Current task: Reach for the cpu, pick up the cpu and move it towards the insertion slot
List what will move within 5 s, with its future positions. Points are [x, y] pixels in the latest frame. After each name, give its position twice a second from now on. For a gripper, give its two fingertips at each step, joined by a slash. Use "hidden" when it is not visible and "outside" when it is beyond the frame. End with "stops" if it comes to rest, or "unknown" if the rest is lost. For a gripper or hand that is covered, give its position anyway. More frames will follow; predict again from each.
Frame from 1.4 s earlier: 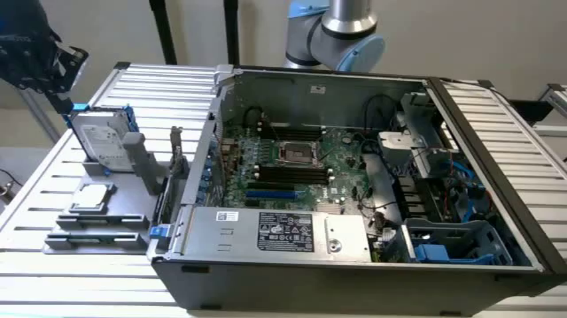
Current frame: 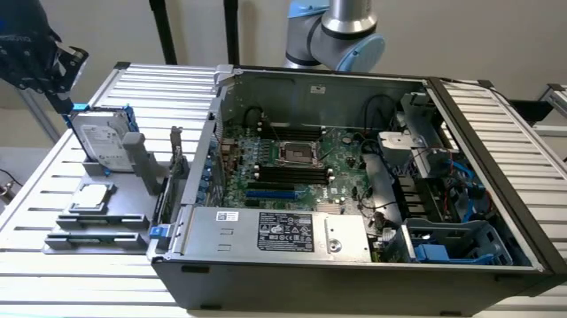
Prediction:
gripper: [68, 109]/[67, 109] [63, 110]/[63, 110] [55, 112]/[54, 112] [50, 114]/[50, 114] [52, 115]/[47, 115] [61, 115]/[38, 114] [67, 114]/[30, 112] [69, 114]/[27, 112] [71, 117]/[29, 115] [73, 122]/[32, 120] [74, 126]/[33, 125]

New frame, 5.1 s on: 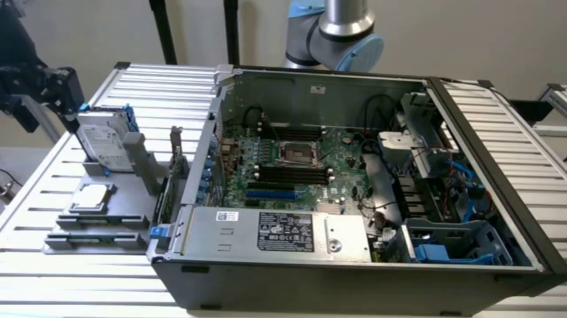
gripper: [74, 127]/[33, 126] [74, 132]/[34, 131] [75, 139]/[36, 137] [77, 143]/[38, 142] [80, 147]/[41, 146] [82, 151]/[44, 150] [84, 155]/[47, 154] [86, 159]/[49, 158] [88, 162]/[52, 162] [90, 166]/[54, 165] [92, 169]/[56, 169]

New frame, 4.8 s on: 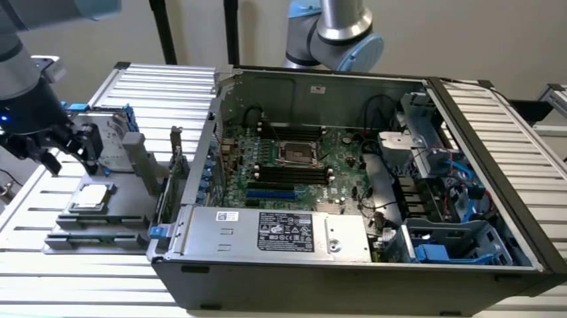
gripper: [91, 168]/[56, 168] [93, 171]/[58, 171] [94, 176]/[59, 175] [96, 179]/[61, 179] [97, 182]/[63, 182] [99, 184]/[65, 184] [101, 186]/[67, 186] [103, 188]/[69, 188] stops

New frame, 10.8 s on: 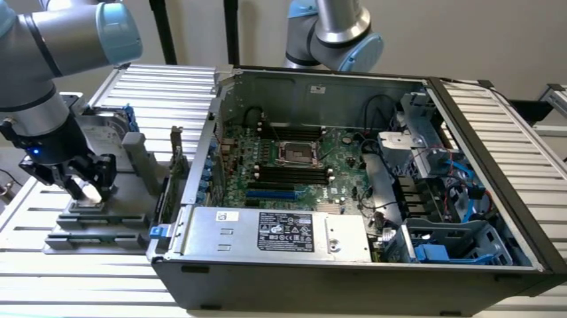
silver square CPU: [90, 195] [87, 190] [82, 183] [75, 174] [70, 165] [66, 156] [74, 147] [83, 137] [92, 128] [100, 119] [113, 112]
gripper: [103, 192]/[76, 192] [100, 187]/[73, 187] [95, 180]/[67, 180] [90, 173]/[61, 172] [85, 165]/[55, 164] [82, 156]/[50, 155] [86, 147]/[54, 146] [97, 137]/[63, 136] [109, 128]/[75, 127] [122, 121]/[88, 119] [137, 115]/[102, 114]

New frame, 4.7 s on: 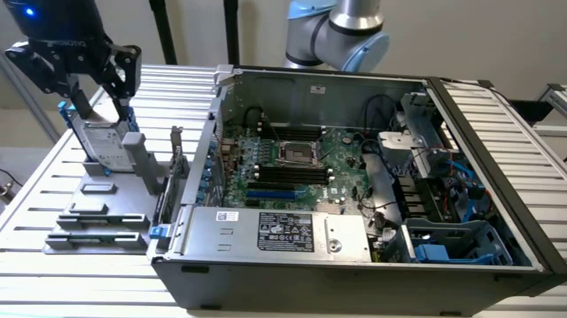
silver square CPU: [104, 115] [119, 110] [134, 105] [150, 102] [167, 101] [184, 101] [201, 101] [218, 101] [235, 101] [253, 101] [268, 99]
gripper: [128, 118]/[93, 117] [143, 113]/[108, 111] [158, 109]/[123, 107] [175, 107]/[140, 105] [192, 106]/[158, 105] [209, 107]/[175, 105] [225, 108]/[192, 106] [242, 108]/[209, 107] [258, 109]/[226, 107] [274, 109]/[242, 107] [289, 107]/[258, 106]

